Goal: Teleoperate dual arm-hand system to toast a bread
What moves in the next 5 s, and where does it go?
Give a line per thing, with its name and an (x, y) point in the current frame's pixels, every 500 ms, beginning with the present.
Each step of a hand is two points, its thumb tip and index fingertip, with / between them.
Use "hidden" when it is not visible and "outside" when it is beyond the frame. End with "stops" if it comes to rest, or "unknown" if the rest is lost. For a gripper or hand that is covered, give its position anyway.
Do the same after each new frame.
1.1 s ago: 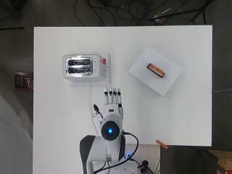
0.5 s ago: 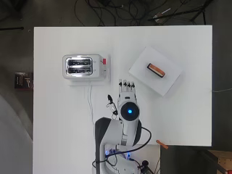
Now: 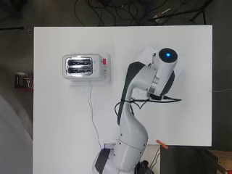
slice of bread: hidden hidden hidden (157, 70) hidden hidden hidden (75, 58) (76, 57) hidden hidden
white five-fingered robot hand: (147, 67)/(153, 49) (152, 73)/(156, 62) (154, 74)/(157, 66) (155, 73)/(159, 67) (137, 64)/(138, 57) (103, 51)/(99, 43) (88, 54)/(85, 46) (77, 61)/(76, 54) (77, 60)/(76, 53) (73, 62)/(72, 49) (73, 63)/(74, 42)

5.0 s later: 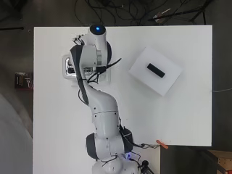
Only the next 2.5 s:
white five-fingered robot hand: (73, 63)/(74, 42) (102, 62)/(105, 43) (107, 66)/(108, 50) (109, 67)/(107, 56) (108, 70)/(106, 59) (109, 72)/(106, 62)

